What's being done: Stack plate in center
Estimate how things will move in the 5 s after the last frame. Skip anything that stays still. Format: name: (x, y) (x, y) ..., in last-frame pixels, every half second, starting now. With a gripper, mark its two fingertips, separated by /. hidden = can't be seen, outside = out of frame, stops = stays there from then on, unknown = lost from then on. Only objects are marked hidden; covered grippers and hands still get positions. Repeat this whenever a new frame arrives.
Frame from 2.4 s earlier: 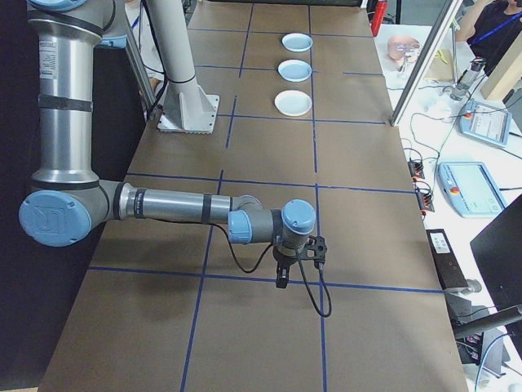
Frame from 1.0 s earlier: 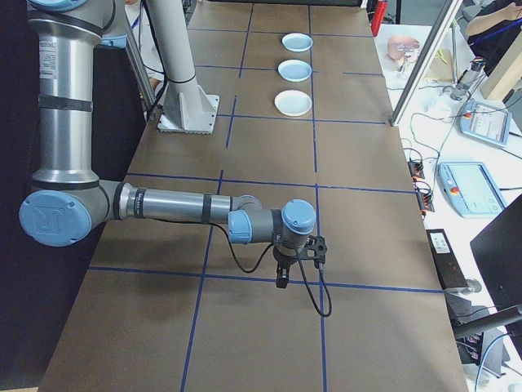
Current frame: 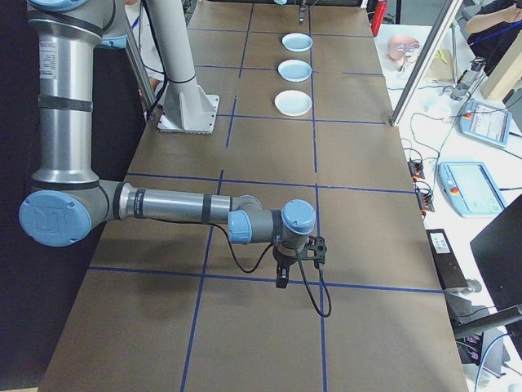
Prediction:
light blue plate: (297, 42) (297, 42) (297, 42) (299, 41) (300, 40) (301, 41) (301, 42) (299, 50) (297, 59) (294, 69) (294, 69)
right gripper: (301, 23)/(301, 20) (299, 27)/(299, 24) (297, 31)/(297, 28) (299, 32)/(299, 29) (300, 32)/(300, 30) (301, 33)/(301, 32) (301, 35)/(301, 33) (299, 42)/(299, 40) (297, 51)/(297, 50) (295, 60)/(295, 59) (300, 58)/(300, 55)

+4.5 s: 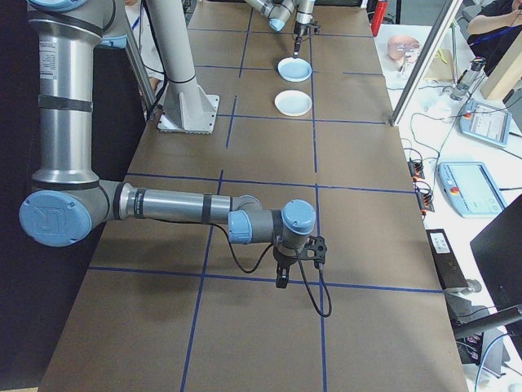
white plate: (293, 103) (293, 103) (293, 103) (293, 103) (293, 103) (293, 103) (293, 103) (298, 95) (300, 73) (299, 66) (298, 64)
right gripper: (294, 60)/(294, 59) (300, 58)/(300, 55) (297, 71)/(297, 67) (294, 85)/(294, 81) (292, 91)/(292, 87) (291, 93)/(291, 90) (290, 95)/(290, 93) (296, 86)/(296, 85) (299, 65)/(299, 63) (298, 58)/(298, 56) (298, 56)/(298, 54)

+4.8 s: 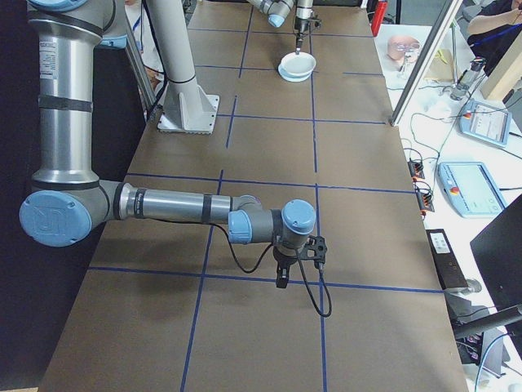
right gripper: (298, 56)/(298, 54) (297, 56)/(297, 54) (297, 56)/(297, 54) (297, 56)/(297, 55) (299, 47)/(299, 45) (301, 38)/(301, 35) outside outside outside outside outside

